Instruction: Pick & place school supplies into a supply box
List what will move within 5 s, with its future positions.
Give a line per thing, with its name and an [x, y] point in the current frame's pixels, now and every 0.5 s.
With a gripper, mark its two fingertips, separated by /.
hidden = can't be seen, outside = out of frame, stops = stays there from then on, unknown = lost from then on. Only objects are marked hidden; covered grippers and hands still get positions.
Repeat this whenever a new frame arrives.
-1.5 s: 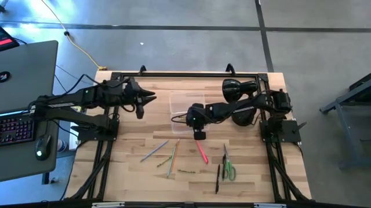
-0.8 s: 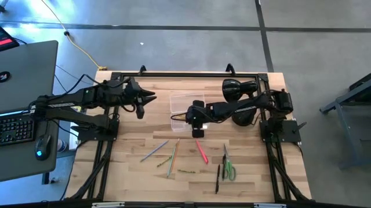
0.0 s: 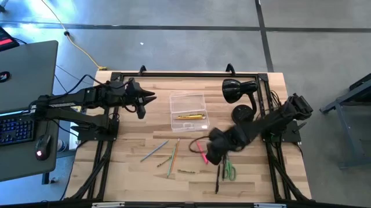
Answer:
green-handled scissors: [228, 165] [228, 165] [228, 165] [228, 165] [229, 164] [232, 162] [217, 141] [196, 117] [189, 113] [188, 116] [188, 119]
robot's left gripper: [155, 94]/[156, 98] [159, 96]/[161, 100] [160, 95]/[161, 99] [159, 93]/[161, 97] [159, 93]/[161, 97] [159, 93]/[161, 97] [160, 91]/[162, 95] [151, 86]/[153, 91] stops
robot's right gripper: [215, 149]/[218, 146] [232, 173]/[236, 172] [235, 171]/[238, 170] [233, 175]/[237, 174] [236, 169]/[236, 169] [240, 162]/[240, 162] [226, 134]/[227, 134] [205, 107]/[205, 107] [200, 109]/[200, 109] [203, 112]/[203, 112] [201, 119]/[201, 119]

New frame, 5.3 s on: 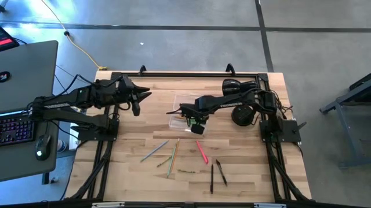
robot's left gripper: [150, 89]/[152, 93] [150, 89]/[152, 93] [150, 89]/[152, 93] [147, 106]/[148, 110] [148, 129]/[149, 133] [156, 137]/[157, 141] [161, 142]/[162, 146] [164, 143]/[165, 147] [166, 142]/[168, 146] [161, 139]/[163, 142] [161, 140]/[163, 143]
robot's right gripper: [201, 119]/[201, 119] [201, 123]/[202, 121] [202, 122]/[203, 118] [201, 129]/[202, 125] [209, 148]/[210, 143] [206, 142]/[207, 138] [204, 138]/[206, 134] [204, 139]/[205, 135] [204, 142]/[206, 138] stops

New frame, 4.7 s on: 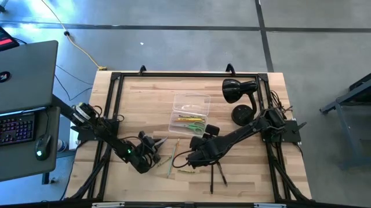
robot's left gripper: [161, 140]/[164, 143] [161, 139]/[163, 143] [161, 136]/[163, 139] [162, 137]/[164, 139] [163, 140]/[165, 143] [158, 138]/[159, 140] [158, 138]/[160, 140] [158, 136]/[161, 139] [160, 134]/[163, 137] stops

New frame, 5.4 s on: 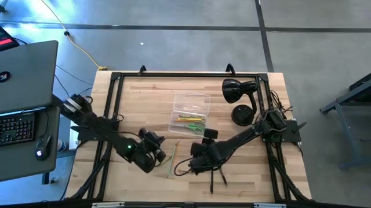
light blue pen: [156, 146] [179, 126] [188, 126] [189, 128] stops
black ballpoint pen: [221, 172] [221, 172] hidden hidden hidden hidden [221, 173] [219, 174] [213, 162] [190, 123] [189, 121]
pink highlighter: hidden [202, 152] [202, 152] [202, 152] [202, 152] [202, 152] [202, 152] [202, 152] [201, 150] [199, 144] [199, 144]
robot's left gripper: [164, 137]/[165, 138] [187, 125]/[188, 126] [194, 123]/[195, 125] [202, 119]/[203, 123] [182, 127]/[182, 130] [158, 115]/[159, 118] [156, 119]/[157, 122] [155, 118]/[157, 121] [153, 117]/[154, 121] stops
robot's right gripper: [203, 147]/[204, 142] [210, 152]/[212, 148] [212, 157]/[214, 152] [212, 157]/[214, 153] [211, 157]/[213, 153] [223, 170]/[226, 166] [224, 183]/[227, 180] [223, 181]/[226, 178] [217, 161]/[217, 160] [193, 123]/[194, 123] [195, 121]/[195, 118]

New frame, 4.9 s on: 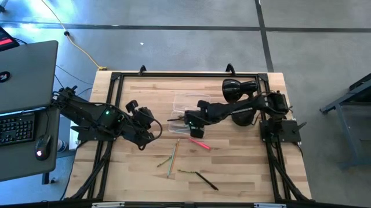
pink highlighter: [199, 144] [199, 144] [199, 144] [199, 144] [199, 143] [198, 145] [194, 153] [192, 143] [189, 129] [186, 126] [183, 129]
robot's right gripper: [195, 120]/[195, 119] [196, 129]/[197, 125] [202, 145]/[203, 140] [203, 155]/[204, 150] [204, 145]/[206, 141] [206, 145]/[207, 142] [202, 155]/[202, 153] [193, 131]/[193, 129] [191, 126]/[192, 123] [187, 137]/[188, 132] [199, 174]/[200, 168]

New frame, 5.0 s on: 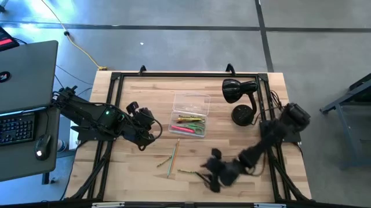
slim black marker: [207, 181] [207, 181] [206, 181] [206, 182] [206, 182] [208, 178] [210, 172] [213, 169] [216, 167] stops
robot's right gripper: [199, 174]/[200, 168] [208, 185]/[209, 178] [207, 181]/[209, 175] [206, 183]/[207, 177] [206, 185]/[206, 179] [208, 180]/[209, 174] [210, 170]/[212, 164] [214, 172]/[215, 166] [212, 166]/[216, 161] stops

